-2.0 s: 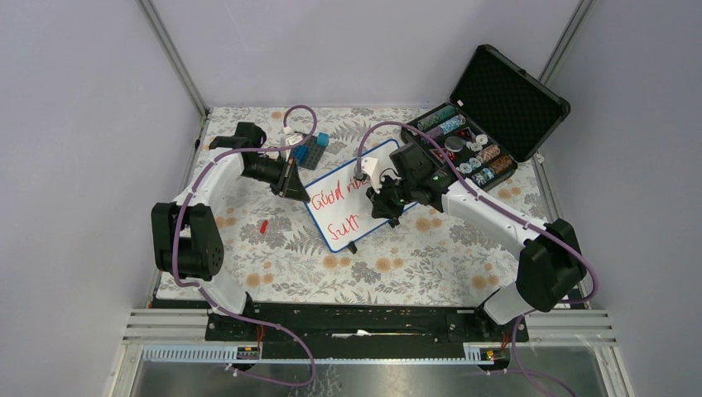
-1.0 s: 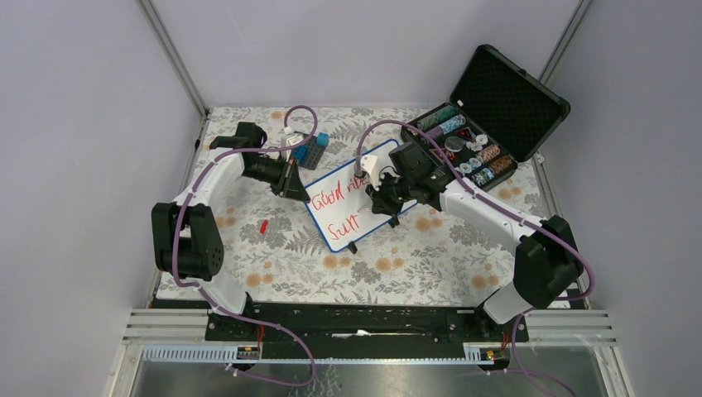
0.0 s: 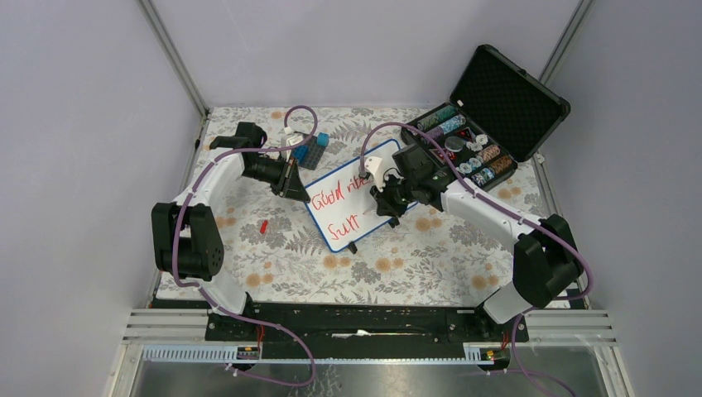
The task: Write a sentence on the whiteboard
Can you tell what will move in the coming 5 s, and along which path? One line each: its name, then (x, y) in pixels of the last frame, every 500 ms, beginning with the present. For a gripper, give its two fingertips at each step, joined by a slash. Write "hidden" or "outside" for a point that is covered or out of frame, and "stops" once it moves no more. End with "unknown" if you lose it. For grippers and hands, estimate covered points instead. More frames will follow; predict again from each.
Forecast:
white marker with red tip: (384, 206) (382, 209) (383, 215) (386, 211) (385, 205) (389, 207) (390, 205) (393, 204) stops
robot's right gripper: (379, 211)/(379, 210) (375, 213)/(376, 212) (378, 221)/(378, 220) (381, 215)/(382, 214) (378, 209)/(378, 208) (384, 211)/(384, 210) (383, 212)/(383, 211) (387, 209)/(388, 208) (388, 212)/(389, 211) (393, 209)/(393, 208) (392, 204)/(392, 203)

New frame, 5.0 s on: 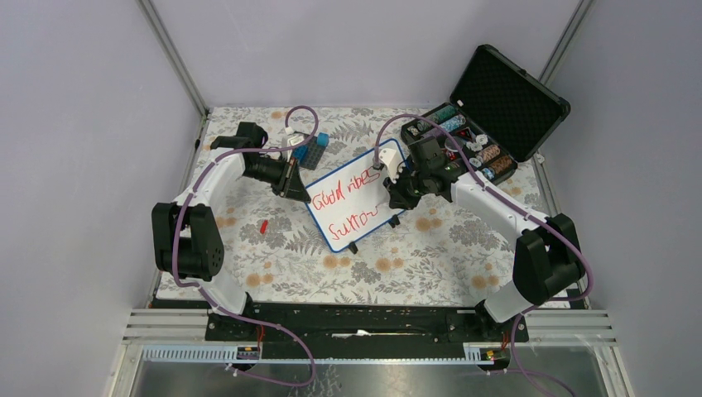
white marker with red tip: (397, 200) (399, 207) (401, 198) (401, 199) (402, 202) (404, 194) (406, 200) (410, 196) (410, 193) (408, 193) (408, 199)
robot's right gripper: (392, 204)/(392, 203) (396, 212)/(396, 211) (397, 201)/(397, 201) (396, 205)/(397, 204) (397, 207)/(397, 206) (398, 199)/(399, 198) (401, 206)/(402, 205) (406, 201)/(406, 200) (405, 197)/(405, 196) (402, 197)/(402, 196) (403, 205)/(403, 204)

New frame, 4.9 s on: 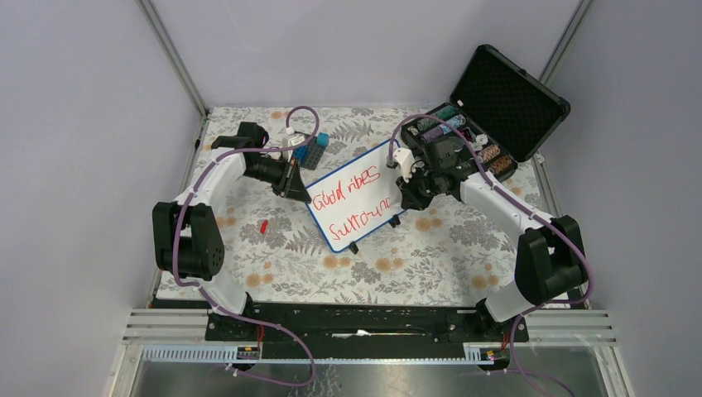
white marker with red tip: (408, 200) (410, 194) (409, 182) (409, 184) (411, 194) (413, 194) (413, 194) (414, 195) (413, 195) (411, 200) (409, 203)
robot's left gripper: (312, 200)/(312, 200) (312, 200)/(312, 200) (312, 200)/(312, 200) (312, 200)/(312, 200) (312, 200)/(312, 200) (312, 200)/(312, 200) (312, 200)/(312, 200) (312, 200)/(312, 201) (300, 186)/(308, 191) (254, 201)/(267, 205) (257, 223)/(267, 226)
robot's right gripper: (403, 205)/(403, 204) (405, 199)/(405, 198) (404, 186)/(405, 185) (405, 189)/(405, 188) (406, 200)/(406, 199) (408, 200)/(408, 199) (410, 198)/(411, 197) (410, 199)/(410, 199) (405, 196)/(405, 196) (401, 202)/(401, 201) (399, 207)/(400, 206)

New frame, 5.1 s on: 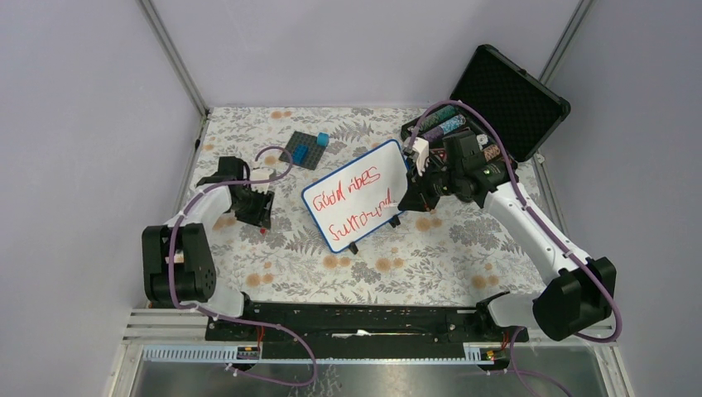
red marker cap: (263, 226) (263, 226) (260, 224) (263, 168) (305, 176) (339, 208) (342, 212) (345, 212) (345, 214) stops
white marker with red tip: (409, 203) (409, 203) (408, 202) (404, 201) (394, 202) (384, 205) (381, 208) (380, 210) (379, 212) stops
robot's left gripper: (259, 224)/(269, 227) (258, 228)/(268, 231) (261, 224)/(262, 225) (253, 171)/(254, 172) (313, 186)/(314, 187) (335, 211)/(335, 212) (338, 215)/(339, 216) (341, 213)/(341, 215) (342, 216)/(342, 217) stops
robot's right gripper: (399, 206)/(400, 205) (399, 205)/(399, 204) (398, 204)/(399, 204) (395, 204)/(396, 203) (387, 200)/(387, 199) (379, 207)/(379, 207) (379, 208)/(379, 208) (378, 213)/(378, 213) (377, 215)/(377, 215) stops

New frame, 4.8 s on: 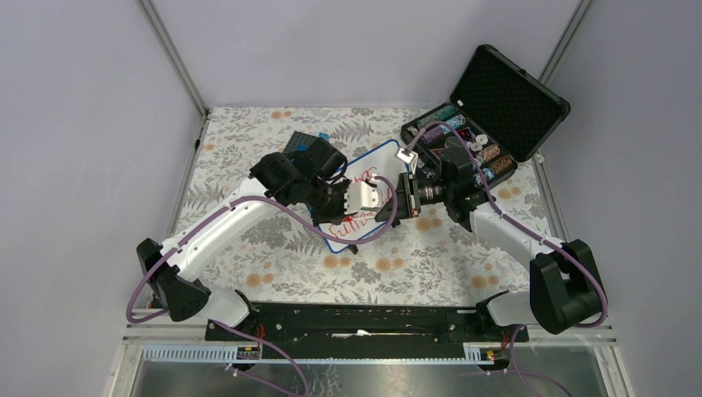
red marker cap: (346, 218) (346, 220) (346, 223) (346, 224) (343, 224) (343, 223) (343, 223) hidden hidden hidden (351, 189)
white marker with red tip: (376, 215) (375, 216) (375, 217) (373, 218) (373, 218) (372, 219) (373, 218) (381, 213) (382, 207) (378, 198) (374, 189)
robot's left gripper: (340, 220)/(340, 222) (340, 221)/(340, 223) (340, 224)/(340, 225) (341, 224)/(341, 225) (337, 225)/(337, 227) (337, 225)/(337, 227) (340, 224)/(340, 225) (347, 220)/(347, 222) (352, 215)/(353, 220) (332, 153)/(341, 173) (327, 170)/(333, 190)
robot's right gripper: (375, 218)/(375, 218) (374, 219)/(374, 219) (374, 219)/(374, 219) (372, 219)/(372, 219) (372, 221)/(372, 220) (371, 221)/(371, 221) (370, 221)/(370, 221) (368, 219)/(368, 218) (367, 215)/(367, 214) (373, 193)/(373, 193) (374, 190)/(374, 190)

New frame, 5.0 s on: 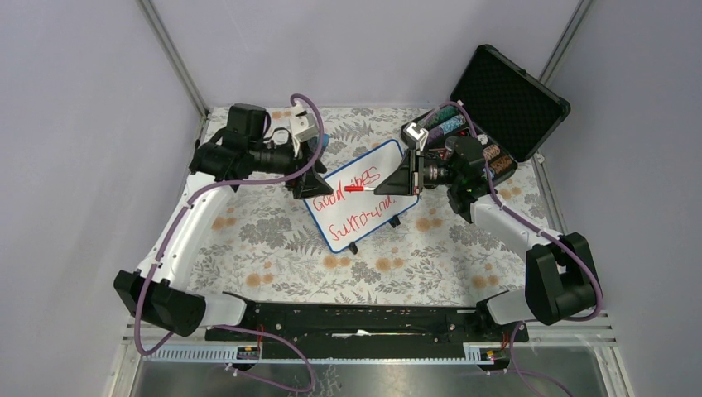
red marker cap: (351, 189) (350, 196) (351, 201) (351, 207) (348, 213) (347, 215) (347, 216) (348, 213) hidden hidden hidden
white marker with red tip: (374, 189) (372, 196) (373, 200) (373, 205) (370, 210) (369, 212) (369, 213) (373, 209) (380, 229) (385, 243) (384, 242)
robot's left gripper: (328, 171)/(334, 190) (345, 186)/(348, 206) (351, 204)/(352, 208) (351, 214)/(352, 217) (348, 219)/(349, 223) (347, 222)/(347, 225) (346, 223)/(346, 226) (349, 216)/(350, 220) (351, 235)/(349, 239) (352, 234)/(350, 238) (353, 227)/(349, 240)
robot's right gripper: (374, 190)/(374, 190) (371, 198)/(370, 198) (369, 201)/(369, 201) (368, 208)/(368, 208) (365, 213)/(365, 213) (362, 215)/(362, 215) (361, 215)/(361, 215) (387, 181)/(390, 176) (383, 224)/(386, 213) (378, 251)/(379, 241) (376, 248)/(376, 248)

